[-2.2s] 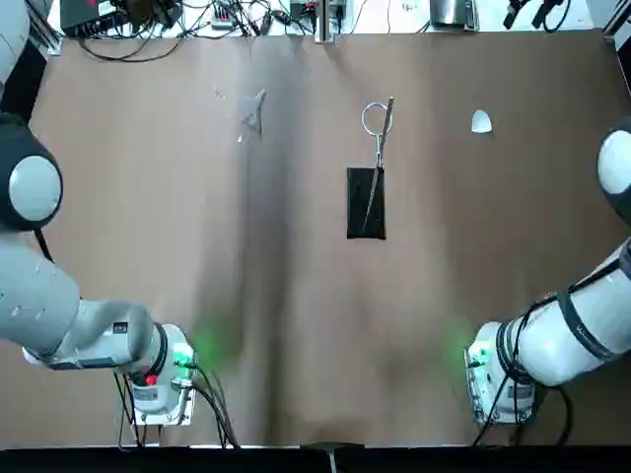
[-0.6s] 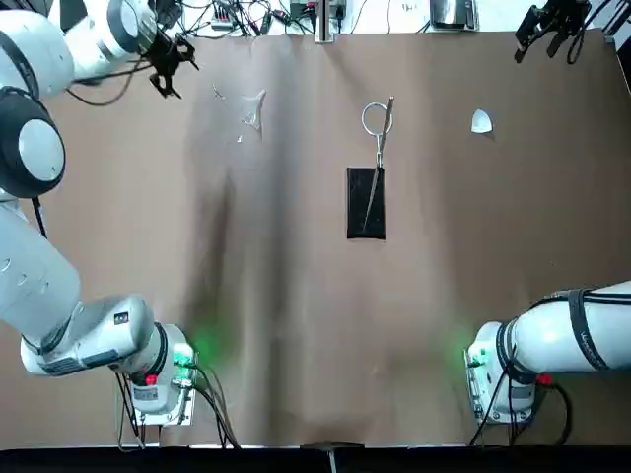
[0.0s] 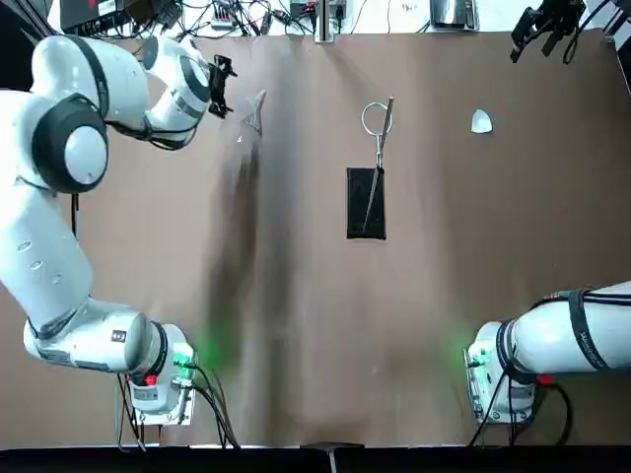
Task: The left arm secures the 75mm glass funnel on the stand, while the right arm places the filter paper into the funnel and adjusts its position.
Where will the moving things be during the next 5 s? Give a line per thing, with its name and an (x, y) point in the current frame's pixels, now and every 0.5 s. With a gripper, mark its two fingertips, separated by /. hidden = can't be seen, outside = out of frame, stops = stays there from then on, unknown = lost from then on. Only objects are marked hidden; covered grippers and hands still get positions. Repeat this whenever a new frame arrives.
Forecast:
clear glass funnel: (252, 112) (252, 112) (252, 112) (252, 112) (253, 112) (254, 110) (256, 107) (257, 102) (256, 86) (249, 75) (243, 74)
left gripper: (233, 110)/(237, 76) (239, 115)/(242, 81) (245, 113)/(247, 82) (248, 107)/(251, 78) (251, 103)/(253, 85) (252, 99)/(253, 88) (252, 94)/(253, 89) (252, 88)/(252, 84) (250, 76)/(250, 72) (242, 64)/(243, 61) (234, 60)/(236, 57)
right gripper: (514, 62)/(546, 55) (502, 75)/(532, 68) (486, 95)/(510, 84) (486, 109)/(493, 104) (483, 116)/(487, 115) (482, 119)/(486, 120) (483, 121)/(486, 123) (484, 122)/(487, 124) (485, 122)/(488, 124) (486, 120)/(489, 122) (487, 116)/(490, 118)

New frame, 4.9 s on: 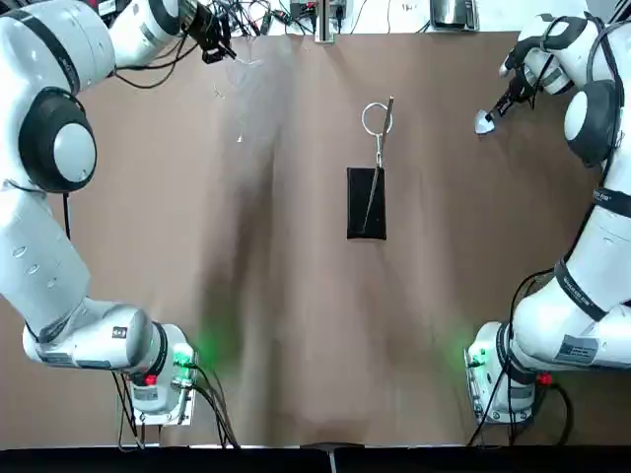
clear glass funnel: (243, 72) (244, 80) (246, 87) (247, 90) (249, 90) (251, 87) (254, 94) (257, 95) (264, 81) (278, 53) (304, 40)
white filter paper cone: (483, 122) (489, 114) (505, 96) (506, 88) (495, 82) (479, 76) stops
left gripper: (234, 58)/(236, 55) (234, 65)/(236, 62) (235, 70)/(238, 67) (237, 75)/(240, 72) (237, 76)/(240, 73) (238, 71)/(241, 68) (243, 78)/(246, 75) (245, 79)/(248, 76) (251, 66)/(254, 63) (264, 44)/(268, 41) (290, 33)/(294, 30)
right gripper: (486, 118)/(489, 120) (491, 110)/(494, 112) (508, 93)/(511, 95) (509, 85)/(513, 87) (499, 80)/(503, 82) (483, 74)/(487, 77) stops

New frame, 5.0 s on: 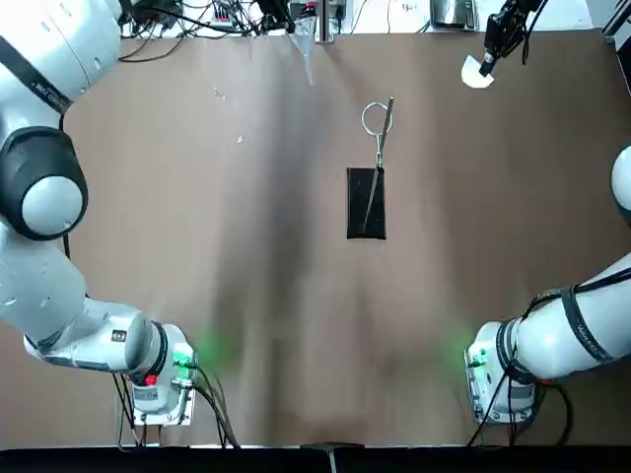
clear glass funnel: (304, 40) (328, 33) (352, 24) (366, 25) (376, 34) (380, 46) (381, 58) (382, 68) (381, 78) (381, 87) (382, 99)
white filter paper cone: (476, 73) (476, 73) (476, 73) (476, 73) (476, 73) (476, 73) (476, 73) (476, 73) (476, 73) (471, 70) (455, 66)
left gripper: (290, 33)/(294, 30) (313, 27)/(316, 23) (336, 19)/(339, 15) (351, 23)/(354, 19) (362, 34)/(365, 29) (367, 44)/(369, 39) (369, 58)/(371, 53) (369, 69)/(372, 65) (368, 79)/(371, 74) (369, 89)/(372, 84) (371, 100)/(374, 95)
right gripper: (480, 73)/(484, 76) (480, 73)/(484, 76) (480, 73)/(484, 76) (480, 73)/(484, 76) (480, 73)/(484, 76) (480, 73)/(484, 76) (480, 73)/(484, 76) (480, 73)/(484, 76) (480, 73)/(484, 76) (475, 70)/(479, 73) (459, 66)/(463, 69)

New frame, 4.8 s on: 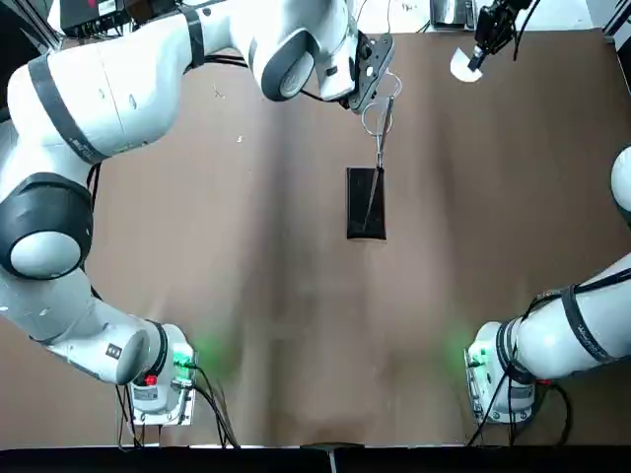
clear glass funnel: (384, 95) (381, 105) (379, 111) (377, 115) stops
white filter paper cone: (464, 67) (441, 63) (434, 62) (424, 64) (408, 70) (392, 79) (379, 112) (378, 117) stops
left gripper: (372, 97)/(375, 92) (369, 106)/(372, 101) (367, 110)/(371, 105) (362, 113)/(366, 107) (350, 111)/(354, 105) (335, 105)/(339, 101) (310, 88)/(315, 86) (283, 79)/(288, 77) (243, 73)/(247, 70) (199, 66)/(203, 63) (150, 48)/(183, 54)
right gripper: (468, 67)/(472, 70) (445, 64)/(449, 67) (439, 63)/(442, 66) (429, 65)/(433, 68) (413, 71)/(417, 74) (397, 80)/(401, 83) (387, 100)/(391, 102) (386, 100)/(393, 103) (429, 84)/(436, 86) (483, 65)/(490, 66) (500, 59)/(514, 57)

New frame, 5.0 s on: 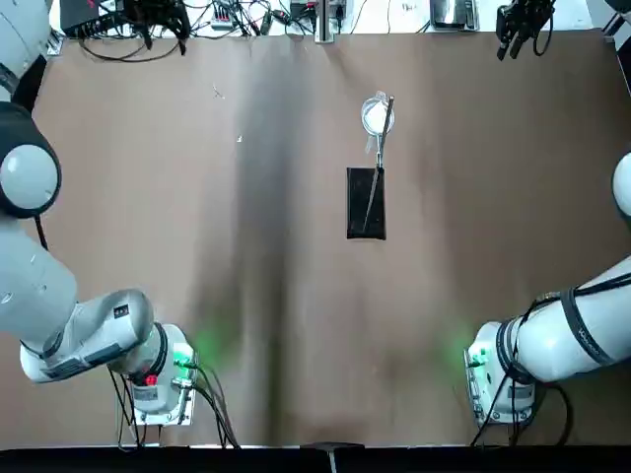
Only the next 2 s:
left gripper: (150, 48)/(183, 54) (114, 34)/(159, 32) (104, 26)/(148, 22) (110, 24)/(153, 20) (104, 24)/(148, 19)
right gripper: (500, 59)/(514, 57) (496, 56)/(527, 53) (506, 47)/(539, 44) (506, 51)/(539, 48) (502, 55)/(534, 52)

